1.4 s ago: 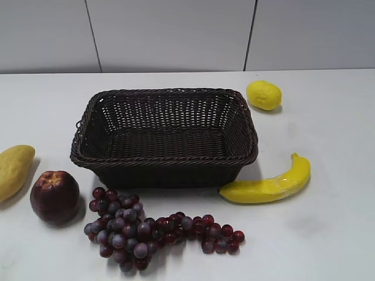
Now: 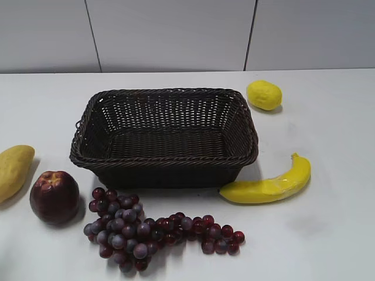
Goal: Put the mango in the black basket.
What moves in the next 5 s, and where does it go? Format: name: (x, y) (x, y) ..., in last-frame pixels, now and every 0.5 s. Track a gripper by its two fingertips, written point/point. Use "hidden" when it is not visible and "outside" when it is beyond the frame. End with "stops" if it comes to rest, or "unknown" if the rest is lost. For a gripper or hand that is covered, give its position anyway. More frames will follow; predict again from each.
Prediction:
yellow-orange mango: (11, 174) (11, 174) (11, 174) (11, 174) (10, 139) (10, 76) (112, 19) (176, 88) (176, 119) (173, 140) (172, 141)
robot's left gripper: outside outside outside/(19, 156) (1, 165)/(32, 173) (4, 171)/(31, 177) (6, 79)/(32, 88) (120, 2)/(141, 22) (186, 82)/(190, 107) (184, 124)/(185, 147) (178, 136)/(181, 158) (173, 102)/(180, 128)

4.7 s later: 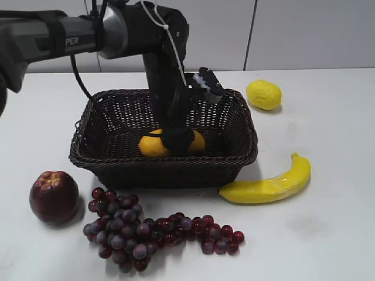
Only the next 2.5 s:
robot's left gripper: (177, 134)/(182, 159) (149, 51)/(162, 78) outside/(24, 4) outside outside outside

